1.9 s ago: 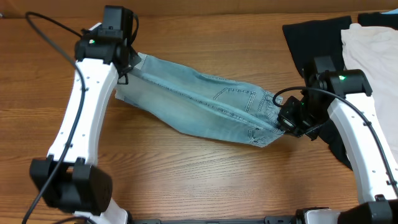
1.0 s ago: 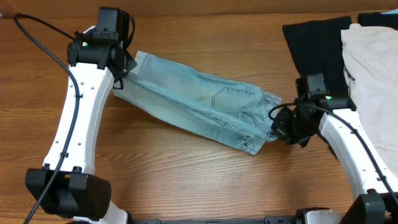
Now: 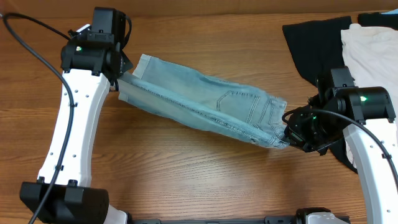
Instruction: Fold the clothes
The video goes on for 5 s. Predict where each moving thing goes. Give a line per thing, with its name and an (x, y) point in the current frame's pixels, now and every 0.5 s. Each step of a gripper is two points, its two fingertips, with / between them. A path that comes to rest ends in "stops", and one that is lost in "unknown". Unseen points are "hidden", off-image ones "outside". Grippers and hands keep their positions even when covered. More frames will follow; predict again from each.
robot's left gripper: (104, 70)/(104, 70) (112, 70)/(112, 70) (124, 70)/(124, 70) (137, 65)/(137, 64) (120, 64)/(145, 52) (109, 40)/(141, 29) (113, 49)/(144, 39) (116, 58)/(146, 49) (137, 70)/(144, 69) (143, 97)/(143, 97) (127, 112)/(127, 112)
robot's right gripper: (286, 142)/(286, 142) (285, 144)/(286, 145) (284, 117)/(284, 117) (282, 106)/(283, 106) (279, 88)/(300, 105) (276, 81)/(276, 81) (270, 101)/(270, 101) (269, 107)/(270, 108) (269, 92)/(289, 104) (270, 90)/(291, 102) (269, 87)/(292, 101)

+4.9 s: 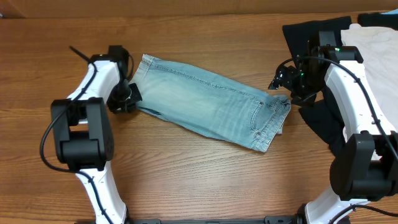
light blue denim shorts: (206, 103) (206, 103) (206, 103) (206, 103) (202, 104) (186, 107) (182, 111) (182, 111) (189, 109) (202, 107) (213, 104)
robot's left gripper: (129, 111)/(130, 111) (123, 110)/(126, 109) (115, 91)/(131, 87) (126, 103)/(135, 97) (130, 99)/(131, 98) (106, 124)/(106, 123) (106, 128)/(107, 127) (106, 127)/(106, 126) (96, 132)/(113, 121) (100, 94)/(120, 86) (152, 84)/(152, 84)
robot's right gripper: (269, 88)/(291, 101) (268, 84)/(292, 98) (268, 85)/(292, 98) (268, 87)/(293, 100) (268, 87)/(293, 100) (264, 101)/(285, 115) (251, 100)/(271, 112) (241, 107)/(256, 114) (244, 112)/(245, 112) (271, 103)/(272, 104) (279, 97)/(280, 98)

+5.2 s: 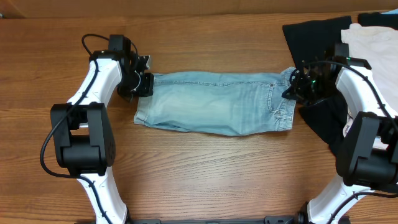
light blue denim shorts: (216, 102) (222, 99) (224, 96) (218, 97) (215, 94) (200, 96) (189, 98) (182, 100) (178, 100) (173, 101) (172, 100)
robot's left gripper: (152, 93)/(152, 93) (150, 92)/(150, 92) (151, 91)/(151, 91) (150, 96)/(150, 96) (150, 97)/(150, 97) (150, 97)/(150, 97) (150, 97)/(150, 97) (150, 97)/(150, 97) (150, 97)/(150, 97) (134, 102)/(149, 99) (108, 83)/(136, 73)
robot's right gripper: (285, 96)/(286, 97) (288, 91)/(289, 92) (286, 83)/(288, 83) (276, 84)/(278, 85) (283, 77)/(284, 77) (245, 73)/(246, 74) (196, 74)/(197, 75) (172, 75)/(174, 75) (164, 77)/(166, 78) (161, 78)/(162, 78) (160, 75)/(161, 76)

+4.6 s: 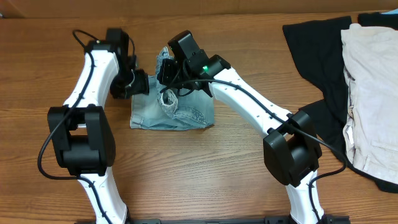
light blue denim shorts: (172, 101) (172, 100) (172, 98) (172, 97) (173, 97) (174, 97) (170, 85) (164, 72) (123, 45) (82, 25) (66, 11)
robot's left gripper: (129, 96)/(147, 93) (101, 79)/(129, 66) (95, 79)/(123, 64) (120, 88)/(148, 82) (128, 100)/(155, 98) (145, 98)/(159, 98) (154, 98)/(155, 98) (149, 74)/(151, 73) (108, 32)/(109, 31) (57, 13)/(57, 11) outside
robot's right gripper: (161, 77)/(162, 78) (159, 75)/(161, 75) (134, 85)/(159, 87) (240, 46)/(262, 64) (260, 50)/(281, 68) (260, 53)/(281, 70) (261, 54)/(283, 71) (261, 54)/(283, 71) (261, 54)/(283, 71) (261, 54)/(283, 71) (263, 57)/(286, 74)

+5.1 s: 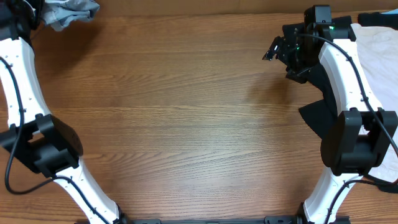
light blue denim shorts: (64, 8) (77, 41) (90, 75) (89, 75) (87, 75) (85, 76) (83, 74) (78, 72) stops
robot's left gripper: outside (59, 28)/(59, 27) (65, 94)/(74, 81) (50, 90)/(65, 78) (93, 52)/(116, 54) (124, 73)/(132, 76) (132, 80)/(132, 80) (119, 55)/(120, 55) (108, 55)/(108, 55) (75, 58)/(75, 58) (83, 82)/(84, 82)

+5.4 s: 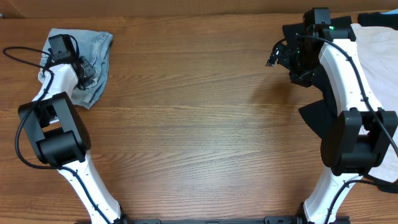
light blue denim shorts: (76, 65) (72, 58) (70, 54) stops
robot's left gripper: (82, 76)/(82, 76) (76, 65)/(76, 65) (72, 59)/(72, 59) (69, 59)/(73, 57) (14, 22)/(48, 4) (16, 28)/(55, 9) (19, 31)/(57, 13) stops
robot's right gripper: (267, 65)/(292, 80) (267, 67)/(292, 82) (267, 66)/(292, 82) (266, 62)/(290, 78) (278, 41)/(306, 55) (303, 47)/(338, 61) (307, 63)/(342, 75) (310, 40)/(346, 50) (316, 67)/(352, 73) (292, 115)/(322, 116) (283, 126)/(311, 126)

